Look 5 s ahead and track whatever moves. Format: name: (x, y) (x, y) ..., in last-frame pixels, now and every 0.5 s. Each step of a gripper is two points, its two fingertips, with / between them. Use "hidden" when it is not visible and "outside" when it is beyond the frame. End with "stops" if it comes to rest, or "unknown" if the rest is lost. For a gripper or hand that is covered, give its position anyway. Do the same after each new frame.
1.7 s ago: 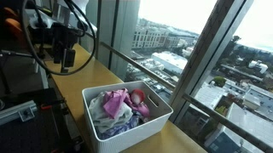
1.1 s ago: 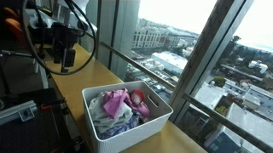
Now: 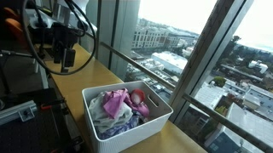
pink cloth: (123, 103) (123, 103) (123, 103) (123, 103) (123, 107) (122, 110) (124, 110) (126, 102) (126, 69) (127, 33) (126, 4)
off-white cloth: (109, 113) (109, 113) (109, 113) (109, 113) (108, 115) (108, 116) (108, 116) (107, 110) (108, 81) (110, 51) (110, 26)
purple checkered cloth: (118, 122) (118, 122) (118, 122) (118, 122) (118, 123) (118, 123) (118, 123) (117, 121) (116, 118) (116, 114) (115, 111)
red and grey plush toy: (137, 97) (137, 97) (137, 97) (137, 97) (138, 98) (138, 98) (139, 99) (141, 97) (143, 102) (145, 106) (146, 110)
gripper: (64, 74)/(58, 64) (64, 74)/(58, 64) (67, 75)/(60, 64) (105, 72)/(98, 63) (130, 90)/(120, 81) (122, 119)/(115, 107) (119, 124)/(115, 115) (120, 113)/(120, 111) (125, 79)/(125, 79) (126, 27)/(126, 27) outside

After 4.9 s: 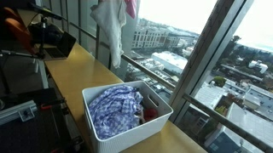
pink cloth: (127, 2) (118, 18) (109, 34) (101, 49) (98, 60) (95, 71) (93, 77) stops
off-white cloth: (111, 25) (105, 37) (98, 48) (93, 60) (91, 69) (90, 77) (90, 82) stops
gripper: outside outside (93, 12)/(93, 12) (98, 51)/(98, 50) (92, 61)/(91, 61) (94, 62)/(92, 59) (111, 64)/(107, 58) (130, 86)/(126, 78) (129, 114)/(125, 104) (124, 127)/(121, 116) (122, 124)/(121, 118)

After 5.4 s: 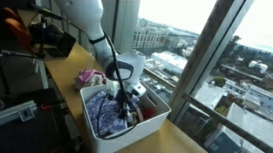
purple checkered cloth: (111, 113) (112, 101) (113, 88) (112, 56) (109, 28) (99, 31) (93, 49) (89, 62) (87, 70) (86, 75) (86, 75)
peach cloth: (137, 113) (137, 100) (135, 84) (131, 61) (124, 39) (111, 40) (107, 56) (107, 68) (107, 73) (107, 77) (106, 76)
gripper: (119, 114)/(119, 114) (122, 95)/(122, 95) (132, 61)/(132, 61) (134, 13)/(134, 13) outside outside (101, 30)/(101, 30) (91, 48)/(91, 48) (88, 61)/(88, 61) (90, 71)/(90, 71) (98, 59)/(96, 55)

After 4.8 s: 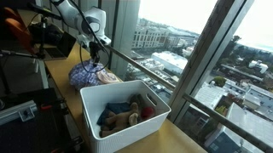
peach cloth: (107, 76) (104, 75) (102, 74) (100, 73) stops
brown plush animal: (121, 120) (121, 120) (121, 120) (121, 120) (120, 121) (120, 122) (118, 114) (115, 90) (112, 59) (107, 29) (96, 14)
dark blue cloth: (113, 114) (113, 114) (113, 114) (113, 114) (113, 114) (113, 115) (116, 113) (117, 101) (116, 84) (114, 67) (102, 46)
gripper: (95, 67)/(93, 64) (109, 51)/(105, 45) (130, 79)/(126, 72) (131, 114)/(128, 103) (127, 132)/(125, 119) (124, 132)/(123, 121) (123, 123)/(123, 119) (121, 100)/(121, 100) (126, 70)/(126, 70) (114, 33)/(114, 33) (99, 2)/(99, 2)

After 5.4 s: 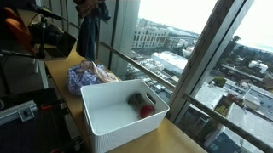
peach cloth: (98, 72) (101, 74) (103, 76) (104, 77) (105, 78) stops
brown plush animal: (88, 4) (89, 30) (86, 54) (87, 65) (92, 69) (97, 74) (105, 82) hidden hidden hidden hidden
dark blue cloth: (90, 30) (93, 51) (91, 63) (90, 67) stops
gripper: (96, 5)/(96, 5) (97, 35)/(97, 35) (91, 60)/(91, 60) (92, 68)/(92, 68) (100, 73)/(99, 71) (112, 60)/(108, 56) (125, 66)/(121, 61) (142, 97)/(137, 89) (153, 103)/(146, 94) (153, 112)/(146, 103) (151, 116)/(147, 111)

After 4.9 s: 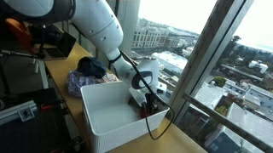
red and grey plush toy: (142, 108) (143, 89) (144, 70) (128, 53) (98, 55) (85, 68) (86, 70) (87, 72) (88, 75) (88, 82) (87, 84)
gripper: (151, 116)/(147, 110) (152, 108)/(150, 106) (155, 80)/(154, 79) (134, 56)/(133, 55) (99, 58)/(99, 57) (89, 75)/(88, 75) (89, 82)/(89, 81) (94, 81)/(92, 78) (99, 68)/(96, 64) (100, 56)/(97, 52) (94, 53)/(91, 49)

